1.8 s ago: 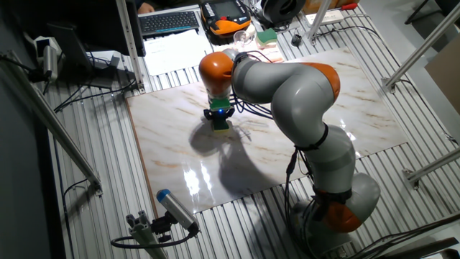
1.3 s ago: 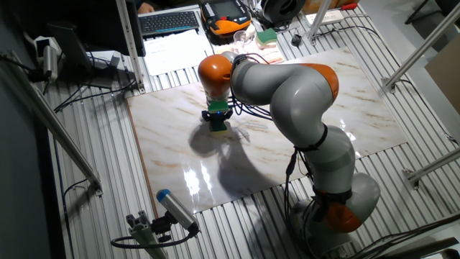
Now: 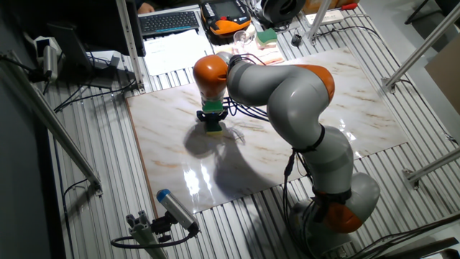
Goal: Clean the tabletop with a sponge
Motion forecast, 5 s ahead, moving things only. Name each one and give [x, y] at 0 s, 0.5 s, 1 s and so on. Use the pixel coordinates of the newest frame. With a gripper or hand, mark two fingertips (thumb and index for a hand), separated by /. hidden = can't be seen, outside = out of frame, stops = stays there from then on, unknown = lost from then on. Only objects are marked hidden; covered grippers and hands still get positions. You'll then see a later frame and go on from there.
green and yellow sponge: [213, 124] [214, 121] [214, 119] [214, 117] [215, 115] [216, 113] [217, 112] [220, 109] [223, 107] [226, 105] [229, 104]
gripper: [208, 122]/[216, 121] [210, 119]/[218, 119] [209, 118]/[217, 118] [209, 116]/[217, 115] [210, 114]/[218, 113] [210, 113]/[218, 112] [212, 110]/[220, 109] [215, 108]/[223, 107] [217, 106]/[225, 105] [219, 106]/[227, 104] [223, 103]/[231, 102]

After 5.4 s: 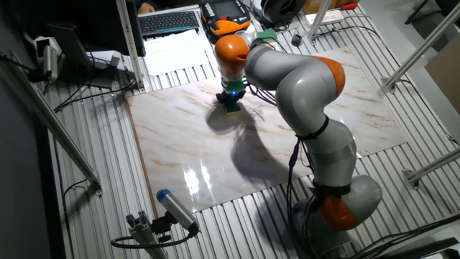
green and yellow sponge: [231, 104] [234, 103] [232, 104] [231, 105] [229, 106] [229, 111] [229, 113] [229, 116] [230, 119] stops
gripper: [225, 104]/[233, 102] [228, 102]/[236, 100] [226, 104]/[234, 102] [224, 105]/[232, 103] [224, 106]/[232, 105] [223, 109]/[231, 107] [223, 112]/[231, 110] [223, 115]/[231, 113] [224, 118]/[231, 116] [225, 120]/[233, 118] [226, 122]/[234, 120]

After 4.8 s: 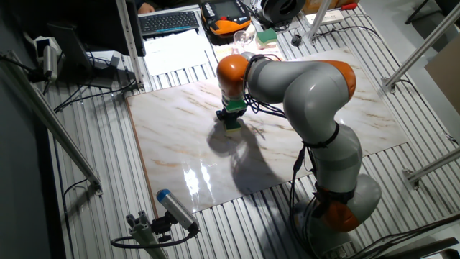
green and yellow sponge: [231, 122] [231, 122] [228, 121] [229, 119] [231, 116] [234, 113] [239, 112] [244, 109] [248, 108] stops
gripper: [226, 121]/[234, 119] [226, 122]/[234, 120] [222, 122]/[229, 121] [223, 117]/[230, 116] [225, 115]/[232, 113] [229, 112]/[236, 110] [233, 111]/[241, 109] [239, 108]/[246, 106] [243, 107]/[250, 105] stops

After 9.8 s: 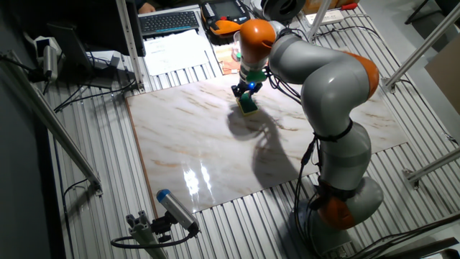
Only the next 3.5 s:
human hand: [152, 11]/[155, 11] [152, 11]/[155, 11] [152, 11]/[155, 11] [152, 11]/[153, 11] [157, 10]/[155, 13] [167, 9]/[166, 14] [177, 8]/[177, 16] [183, 8]/[183, 17]

